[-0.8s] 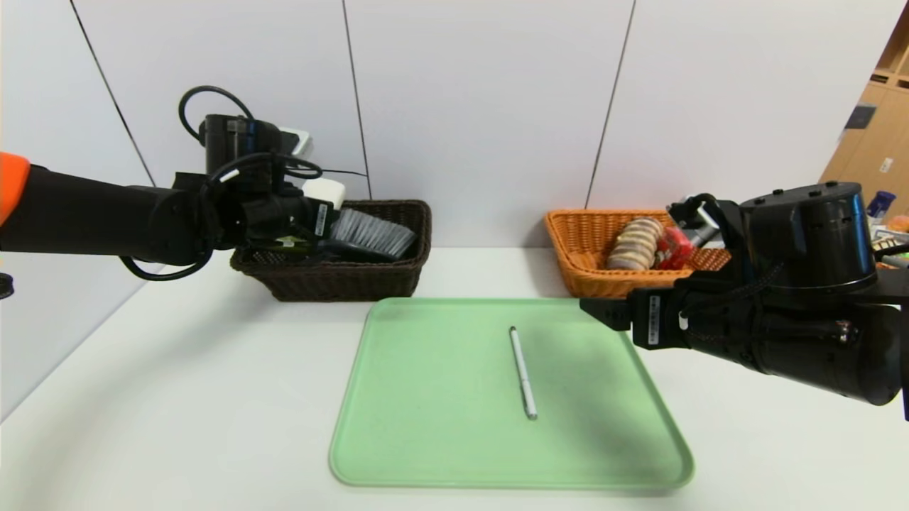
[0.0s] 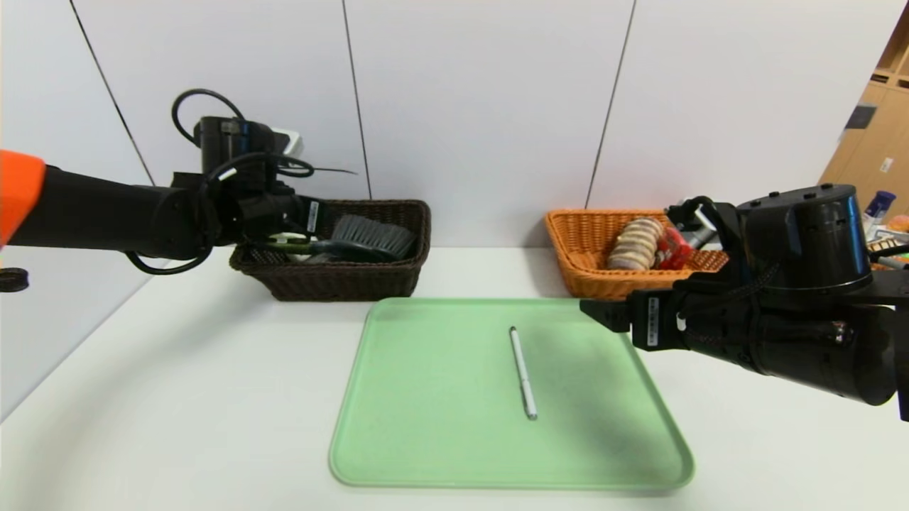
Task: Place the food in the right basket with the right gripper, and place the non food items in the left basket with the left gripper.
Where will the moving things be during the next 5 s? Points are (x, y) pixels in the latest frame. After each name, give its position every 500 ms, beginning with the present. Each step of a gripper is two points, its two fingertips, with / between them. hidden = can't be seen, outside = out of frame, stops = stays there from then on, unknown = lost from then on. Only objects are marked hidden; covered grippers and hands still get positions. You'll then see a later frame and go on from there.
white pen: (523, 372) (523, 372) (523, 372) (523, 372) (523, 372) (523, 372) (528, 372) (505, 286) (431, 143) (389, 151) (391, 173)
robot's left gripper: (283, 205)/(332, 213) (212, 197)/(280, 198) (143, 315)/(225, 312) (119, 353)/(206, 349) (114, 352)/(201, 346) (111, 349)/(199, 344) (110, 347)/(197, 341) (107, 347)/(195, 342) (107, 351)/(195, 345) (108, 363)/(196, 358) (116, 368)/(203, 363)
robot's right gripper: (592, 307)/(661, 300) (572, 306)/(640, 297) (533, 330)/(601, 323) (493, 366)/(558, 353) (492, 379)/(557, 364) (513, 383)/(552, 374) (533, 377)/(535, 377) (509, 295)/(511, 295) (436, 154)/(439, 153) (390, 159)/(392, 159) (399, 185)/(401, 184)

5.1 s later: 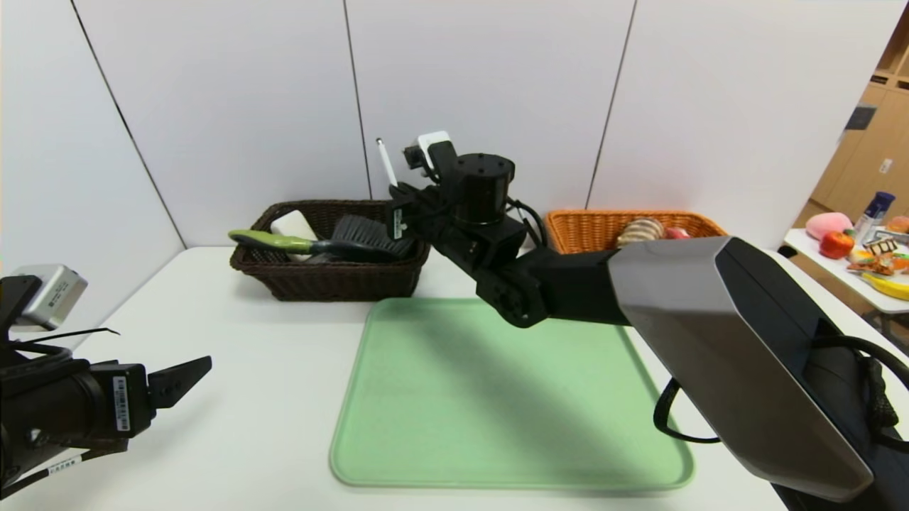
white pen: (392, 176) (386, 197) (389, 210) (395, 225) (400, 240) (405, 253) stops
robot's left gripper: (117, 370)/(204, 365) (119, 379)/(205, 375) (120, 377)/(206, 371) (120, 374)/(205, 368) (112, 323)/(198, 317) (88, 298)/(183, 309) outside/(98, 364) outside/(63, 455) outside outside outside
robot's right gripper: (399, 187)/(401, 187) (395, 206)/(397, 206) (396, 217)/(398, 217) (381, 220)/(414, 209) (453, 153)/(504, 142) (708, 177)/(797, 157) outside outside outside/(854, 410) outside outside

